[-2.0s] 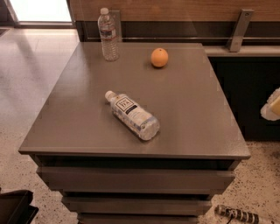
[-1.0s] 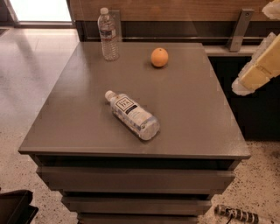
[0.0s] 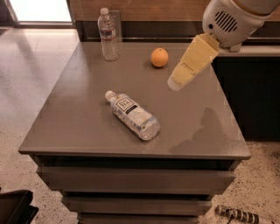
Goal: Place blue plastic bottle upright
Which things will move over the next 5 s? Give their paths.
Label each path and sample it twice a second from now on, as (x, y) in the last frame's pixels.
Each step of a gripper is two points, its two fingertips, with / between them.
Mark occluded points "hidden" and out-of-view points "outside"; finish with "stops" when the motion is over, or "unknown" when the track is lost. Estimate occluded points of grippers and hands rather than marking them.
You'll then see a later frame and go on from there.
robot gripper with yellow fingers: (173, 86)/(192, 67) (157, 94)/(182, 69) (142, 102)/(171, 71) (128, 107)/(164, 74) (117, 115)/(161, 80) (112, 120)/(161, 86) (114, 123)/(163, 94) (119, 126)/(152, 101) (124, 123)/(145, 104) stops

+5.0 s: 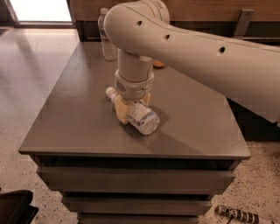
plastic tea bottle with blue and white label: (134, 111) (139, 101) (144, 86) (145, 73) (142, 66) (136, 68) (131, 72) (131, 77) (131, 78) (132, 80) (134, 84)
robot gripper with yellow fingers: (125, 123)/(144, 105) (129, 114)/(149, 96) (133, 99)/(150, 82) (134, 86)/(146, 70) (130, 80)/(140, 64) (124, 83)/(134, 66) (120, 87)/(129, 69) (119, 91)/(129, 73) (120, 92)/(129, 74) (121, 93)/(130, 75) (123, 96)/(132, 78)

